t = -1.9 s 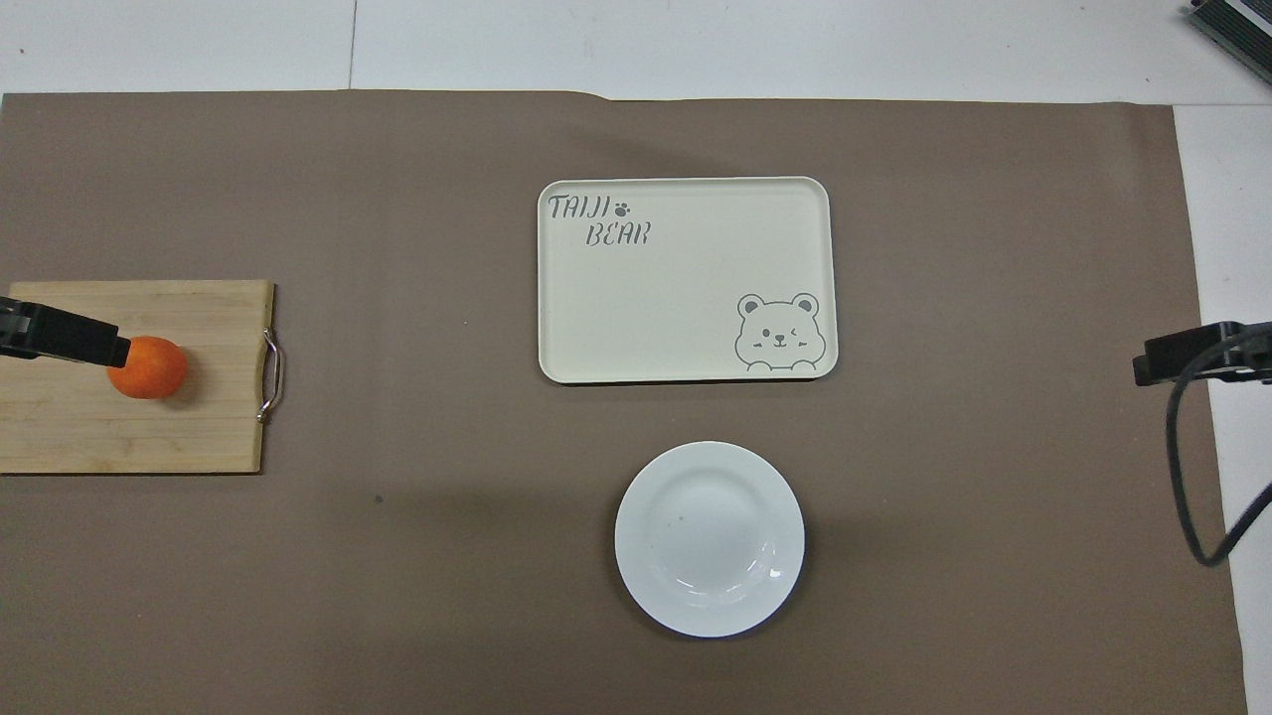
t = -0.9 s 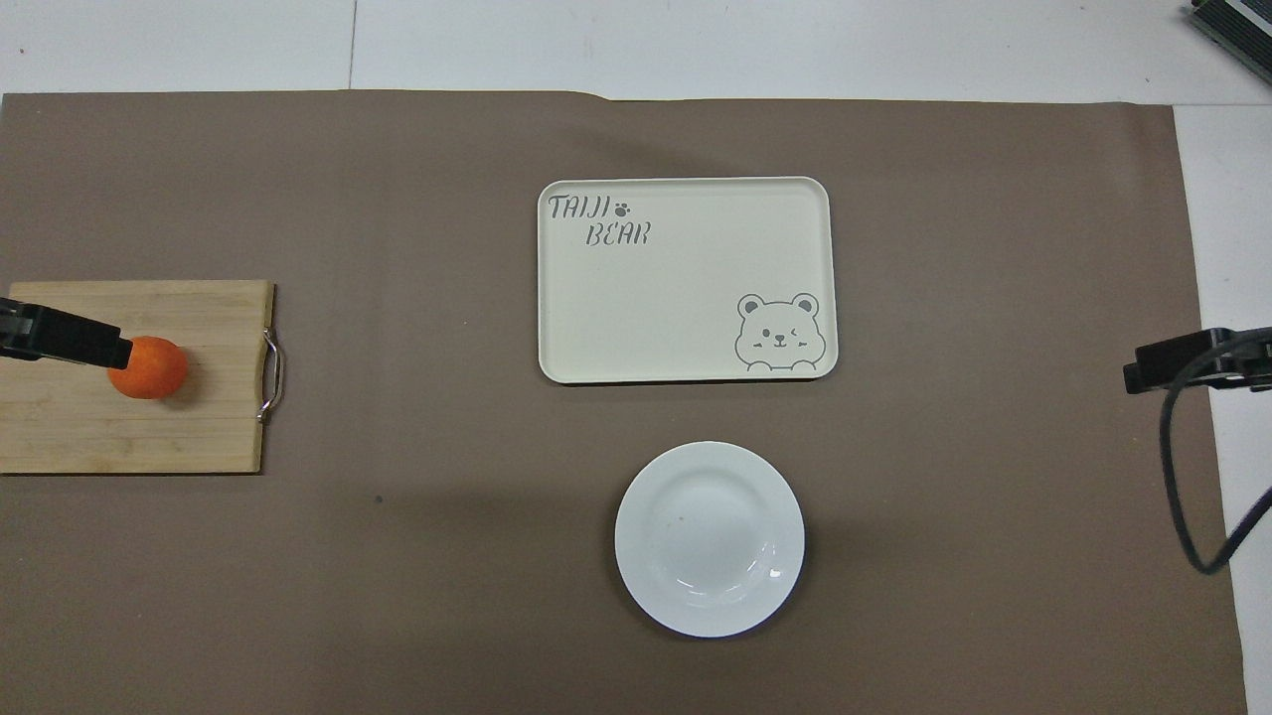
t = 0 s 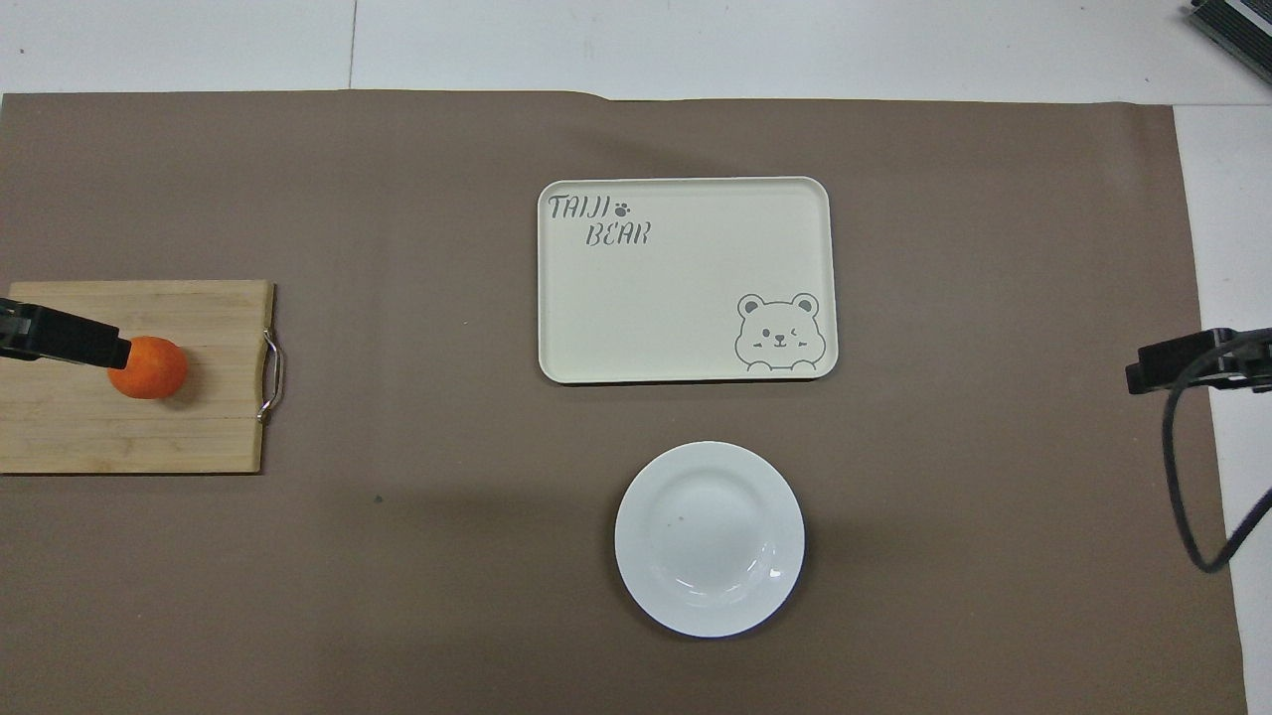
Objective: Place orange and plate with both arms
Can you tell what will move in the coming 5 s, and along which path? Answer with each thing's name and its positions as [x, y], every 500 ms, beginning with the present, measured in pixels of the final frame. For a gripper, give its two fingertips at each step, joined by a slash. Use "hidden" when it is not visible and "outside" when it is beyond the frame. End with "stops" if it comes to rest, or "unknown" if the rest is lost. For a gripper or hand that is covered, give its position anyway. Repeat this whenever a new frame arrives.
robot's left gripper: [112, 352]/outside [112, 352]/outside [112, 352]/outside [112, 352]/outside [91, 340]/outside [98, 329]/outside [115, 334]/[26, 326] [159, 338]/[81, 330] [175, 354]/[102, 345] [181, 367]/[112, 357] [176, 358]/[117, 348]

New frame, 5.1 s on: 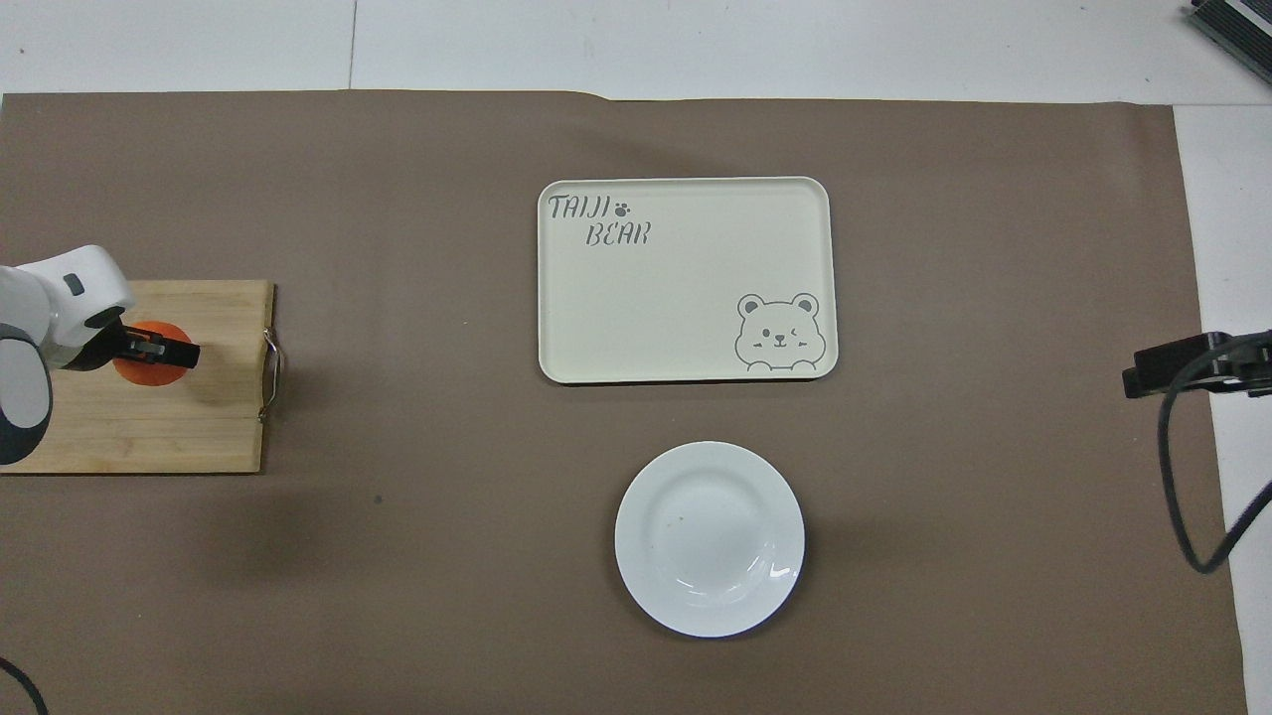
orange: [153, 353] [270, 357] hidden hidden hidden hidden hidden [718, 522] stops
robot's left gripper: [186, 353]/[127, 342] [321, 360]/[264, 345] [528, 402]/[467, 395] [706, 498]/[643, 493] [738, 517]/[679, 513] [748, 521]/[676, 516] [756, 507]/[681, 502] [647, 449]/[565, 450] [464, 361]/[383, 358] [283, 334]/[197, 319] [163, 299]/[52, 281]
robot's right gripper: [1237, 383]/[1125, 383] [1238, 383]/[1126, 383] [1238, 383]/[1126, 384] [1238, 384]/[1126, 384] [1237, 385]/[1125, 385] [1236, 385]/[1125, 385] [1240, 384]/[1128, 384] [1237, 351]/[1126, 350] [1183, 338]/[1083, 336] [1078, 370]/[1007, 357] [998, 417]/[946, 408]

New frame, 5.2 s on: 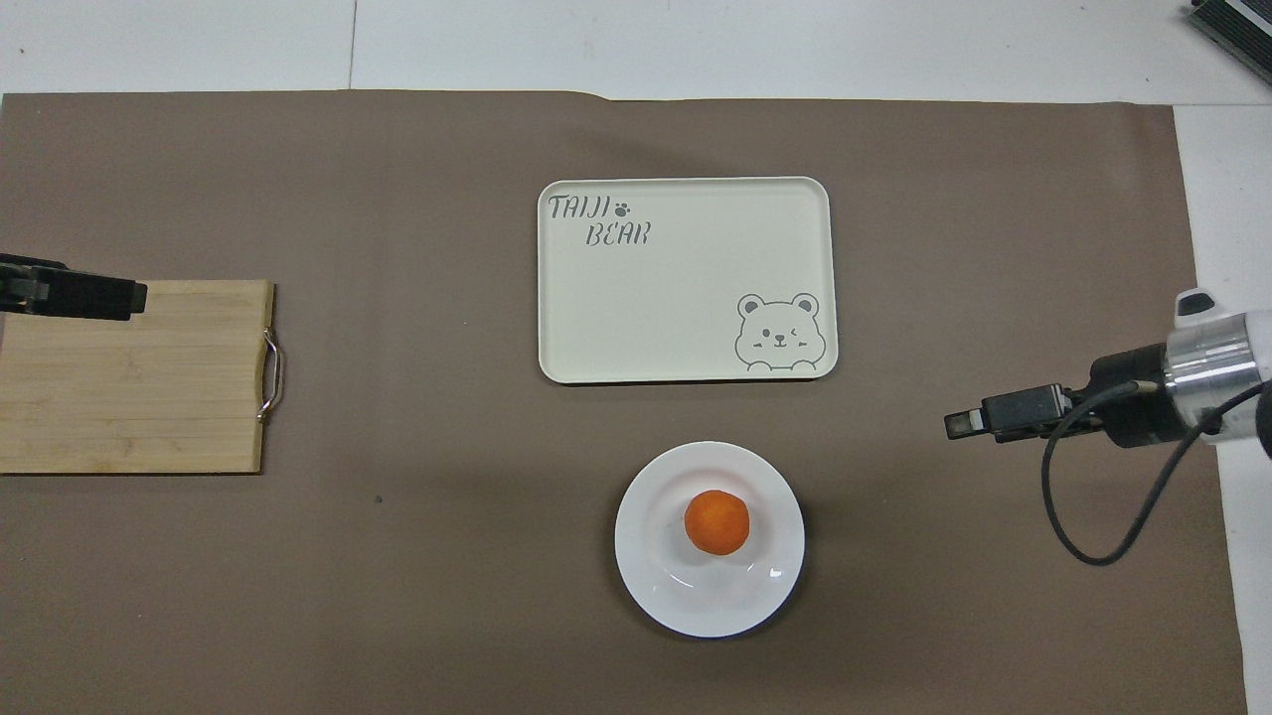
robot's left gripper: [129, 294]/[11, 276] [134, 282]/[17, 263] [130, 342]/[13, 322] [135, 356]/[18, 336] [152, 398]/[40, 378] [154, 396]/[42, 376] [165, 363]/[55, 343] [173, 356]/[63, 335] [169, 361]/[58, 340] [167, 357]/[56, 336] [167, 351]/[55, 329]
robot's right gripper: [986, 430]/[943, 426] [937, 464]/[908, 465] [897, 494]/[872, 494] [853, 513]/[827, 515] [834, 531]/[809, 532] [813, 538]/[788, 536] [789, 544]/[762, 541] [789, 545]/[762, 542] [775, 544]/[760, 543] stops

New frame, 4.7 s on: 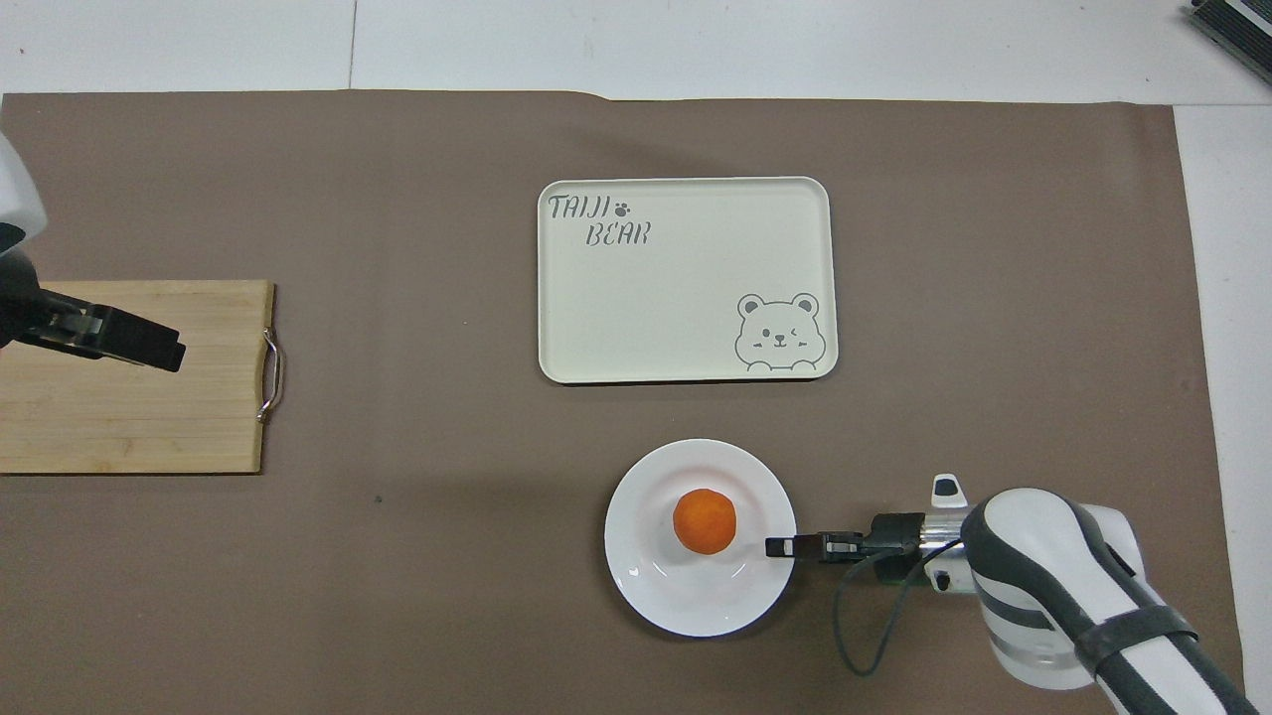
orange: [704, 520] [692, 513] [690, 509] [699, 492] [745, 463] [781, 397] [784, 297] [691, 210] [642, 253] [634, 278] [631, 292]
white plate: [700, 538] [698, 537] [695, 526] [704, 508] [749, 481] [792, 416] [797, 319] [721, 241] [676, 237] [672, 261] [673, 286]
robot's right gripper: [768, 544]/[764, 544] [766, 543]/[765, 543] [764, 532]/[763, 532] [765, 510]/[764, 510] [822, 487]/[821, 487] [874, 426]/[873, 426] [878, 335]/[877, 334] [785, 256]/[784, 255] [739, 256]/[738, 254] [738, 284]/[737, 282] [740, 303]/[738, 302]

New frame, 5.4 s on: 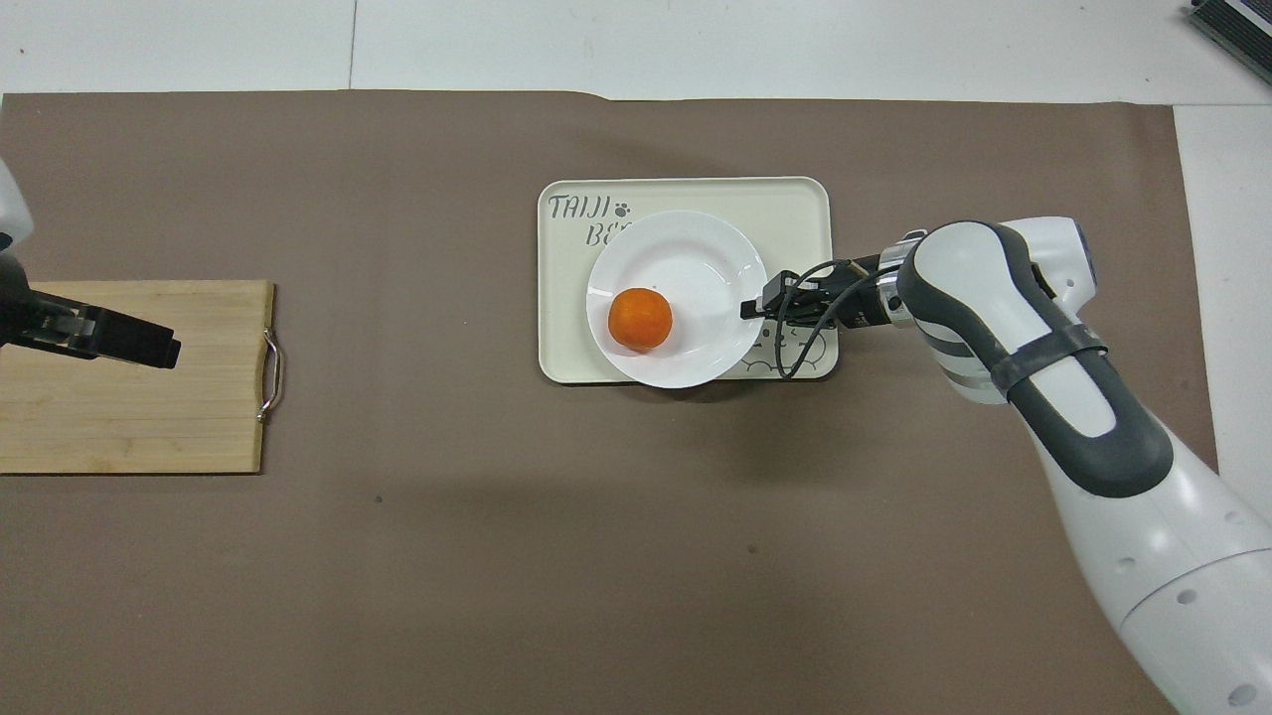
robot's right gripper: [744, 312]/[742, 311] [749, 306]/[747, 305] [752, 301]/[744, 295] [784, 295]/[745, 279] [830, 273]/[779, 268] [916, 253]/[850, 250] [1010, 280]/[934, 270] [1122, 313]/[1034, 300] [1189, 349]/[1090, 336] [1250, 373]/[1142, 363] outside/[1171, 388]

